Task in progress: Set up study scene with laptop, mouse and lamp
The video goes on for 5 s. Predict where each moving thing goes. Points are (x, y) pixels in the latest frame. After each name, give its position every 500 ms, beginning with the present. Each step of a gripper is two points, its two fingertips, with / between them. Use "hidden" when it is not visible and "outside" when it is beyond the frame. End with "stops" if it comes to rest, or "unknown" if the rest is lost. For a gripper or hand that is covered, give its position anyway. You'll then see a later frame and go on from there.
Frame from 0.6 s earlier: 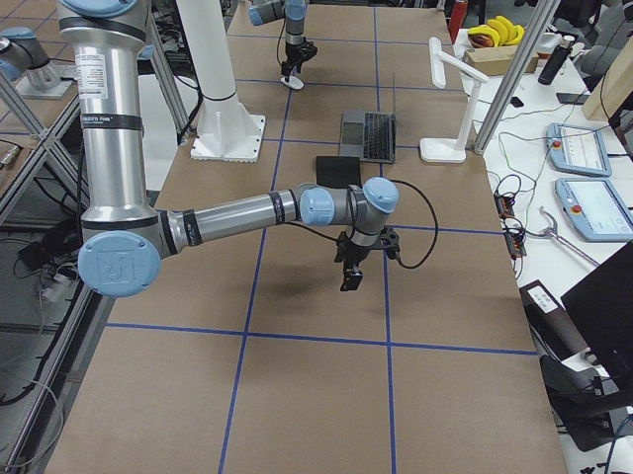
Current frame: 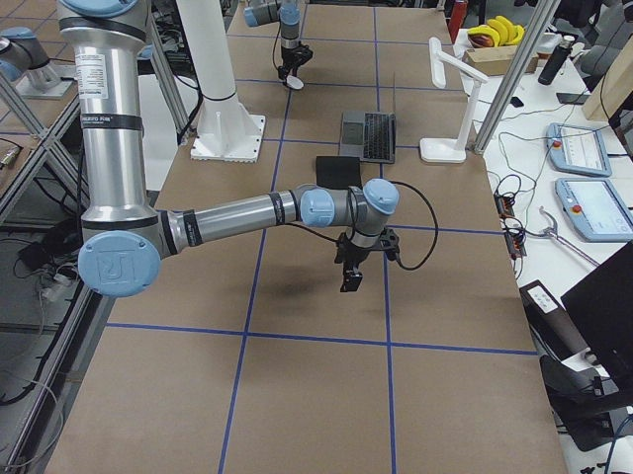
white computer mouse: (294, 82) (293, 81) (293, 80) (294, 84) (297, 88) (299, 96) (303, 108) (309, 121) (315, 134) (323, 144) (330, 154)
robot's left gripper: (293, 79)/(284, 87) (292, 81)/(285, 87) (291, 80)/(284, 85) (291, 81)/(284, 86) (295, 87)/(289, 93) (296, 94)/(293, 102) (298, 105)/(297, 113) (302, 120)/(304, 128) (311, 137)/(313, 145) (321, 151)/(324, 158) (323, 154)/(327, 163)

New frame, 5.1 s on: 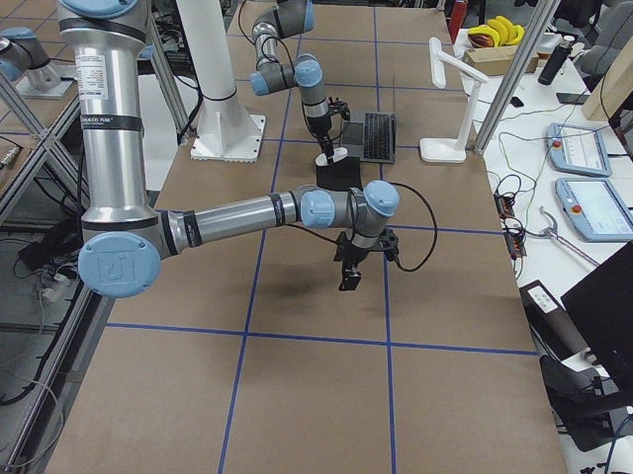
white computer mouse: (331, 156) (325, 170) (321, 180) stops
robot's left gripper: (324, 155)/(328, 163) (327, 155)/(333, 164) (326, 150)/(332, 160) (319, 105)/(321, 116) (322, 73)/(322, 83) (329, 45)/(327, 56) (339, 24)/(337, 36) (352, 8)/(349, 20) (361, 2)/(357, 13) outside/(358, 1) outside
robot's right gripper: (337, 263)/(342, 289) (336, 262)/(341, 289) (337, 262)/(342, 289) (341, 264)/(346, 291) (347, 267)/(350, 295) (356, 268)/(355, 297) (362, 265)/(363, 294) (364, 262)/(366, 291) (365, 261)/(366, 290) (365, 260)/(367, 290) (362, 272)/(365, 301)

